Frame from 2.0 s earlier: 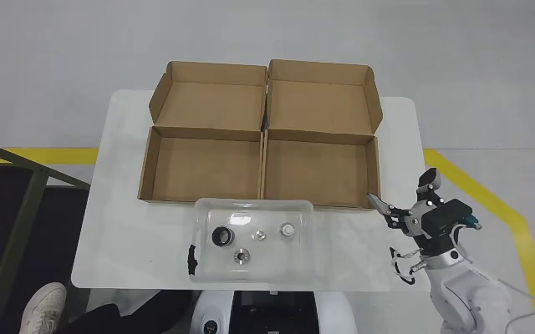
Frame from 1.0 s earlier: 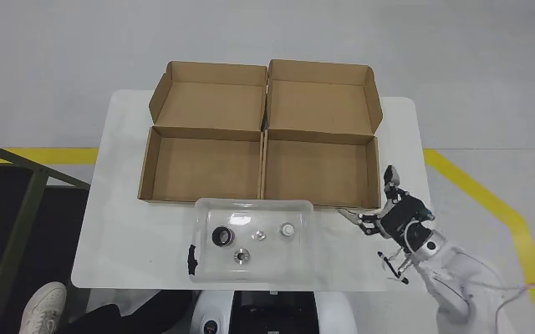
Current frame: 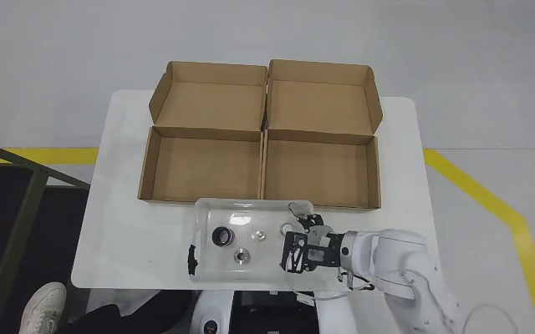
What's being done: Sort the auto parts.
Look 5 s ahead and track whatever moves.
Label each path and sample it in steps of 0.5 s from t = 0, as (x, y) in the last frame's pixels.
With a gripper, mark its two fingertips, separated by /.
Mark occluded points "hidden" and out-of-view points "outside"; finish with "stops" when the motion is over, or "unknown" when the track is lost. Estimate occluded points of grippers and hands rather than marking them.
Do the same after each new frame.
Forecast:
white plastic bottle: (287, 230) (287, 230) hidden hidden hidden (270, 221) (273, 195) (280, 184) (281, 181) hidden hidden
robot's right gripper: (282, 267)/(291, 206) (277, 266)/(284, 208) (281, 255)/(287, 212) (282, 239)/(284, 222) (276, 248)/(278, 229) (262, 234)/(267, 212) (266, 205)/(274, 181) (281, 192)/(290, 165) (272, 186)/(283, 164) (280, 157)/(291, 143) (281, 162)/(291, 150)

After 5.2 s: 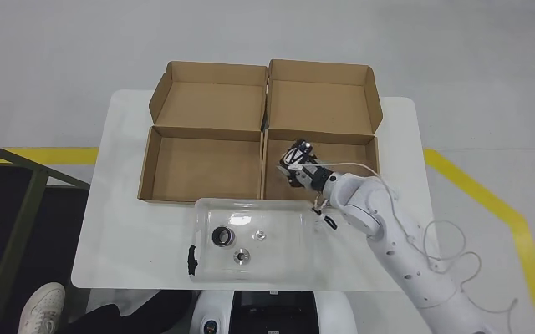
small silver-capped bottle: (260, 235) (260, 235) (260, 235) (260, 235) hidden hidden hidden hidden hidden (261, 201) (279, 194)
robot's right gripper: (278, 166)/(288, 154) (275, 173)/(288, 156) (272, 179)/(308, 140) (265, 219)/(294, 163) (252, 266)/(266, 205) (255, 265)/(265, 209) (257, 249)/(263, 220) (258, 236)/(259, 229) (248, 232)/(250, 224) (250, 209)/(253, 199) (281, 193)/(285, 182)

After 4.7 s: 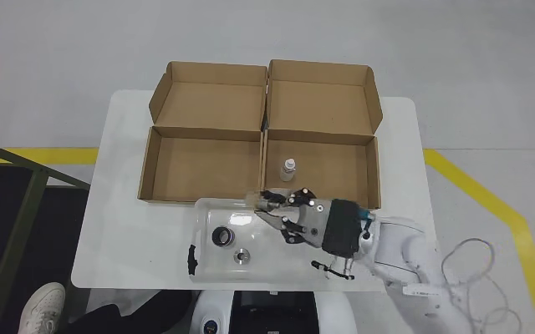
small silver-capped bottle: (261, 201) (291, 189) (309, 178) (324, 167) (333, 164) (321, 169) hidden hidden (311, 170) stops
robot's right gripper: (257, 207)/(260, 197) (293, 191)/(296, 179) (295, 180)/(300, 170) (307, 167)/(312, 161) (326, 163)/(331, 159) (314, 169)/(318, 165) (307, 171)/(311, 166) (300, 182)/(322, 154) (294, 201)/(324, 153) (269, 247)/(289, 188) (249, 263)/(262, 204)

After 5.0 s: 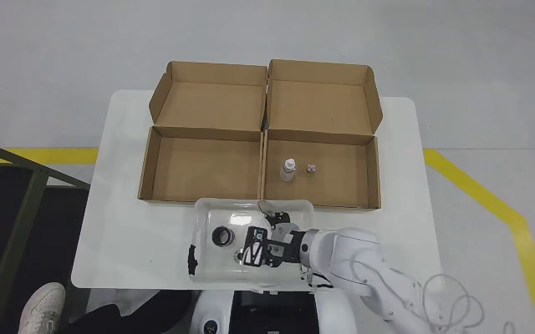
silver metal bushing: (242, 256) hidden hidden hidden hidden hidden hidden (234, 232) (249, 211) (252, 204) (252, 201)
robot's right gripper: (249, 263)/(262, 204) (247, 271)/(252, 216) (249, 263)/(250, 232) (246, 267)/(245, 240) (240, 270)/(238, 245) (238, 267)/(237, 250) (232, 259)/(232, 240) (226, 245)/(229, 222) (240, 222)/(246, 195) (264, 216)/(274, 184) (284, 213)/(295, 178)

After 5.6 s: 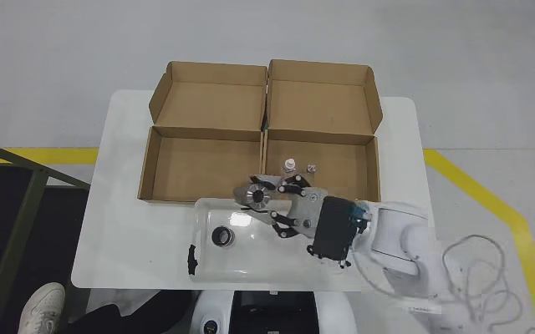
silver metal bushing: (252, 196) (229, 190) hidden hidden hidden hidden hidden (216, 172) stops
robot's right gripper: (243, 207)/(251, 180) (218, 200)/(224, 180) (207, 188)/(214, 171) (201, 180)/(208, 165) (201, 177)/(207, 163) (204, 175)/(211, 162) (192, 187)/(213, 145) (175, 212)/(193, 154) (193, 252)/(205, 186) (213, 270)/(218, 207) (222, 263)/(229, 205)

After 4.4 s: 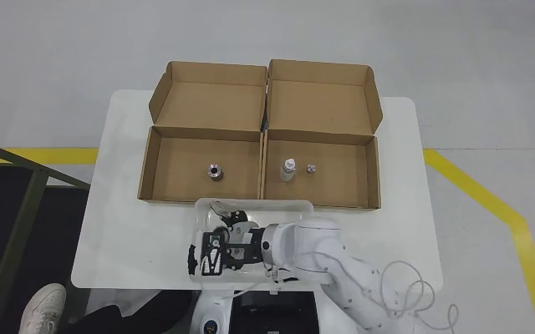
large dark metal cylinder: (222, 236) (222, 236) (222, 236) (222, 236) (222, 236) (218, 237) (219, 226) (238, 208) (274, 206) (295, 206) (258, 190)
robot's right gripper: (210, 270)/(216, 205) (222, 264)/(228, 206) (223, 264)/(228, 208) (220, 259)/(223, 217) (217, 248)/(218, 226) (212, 252)/(214, 227) (212, 241)/(217, 211) (228, 227)/(238, 189) (272, 219)/(283, 174) (299, 230)/(304, 180) (254, 209)/(261, 169)

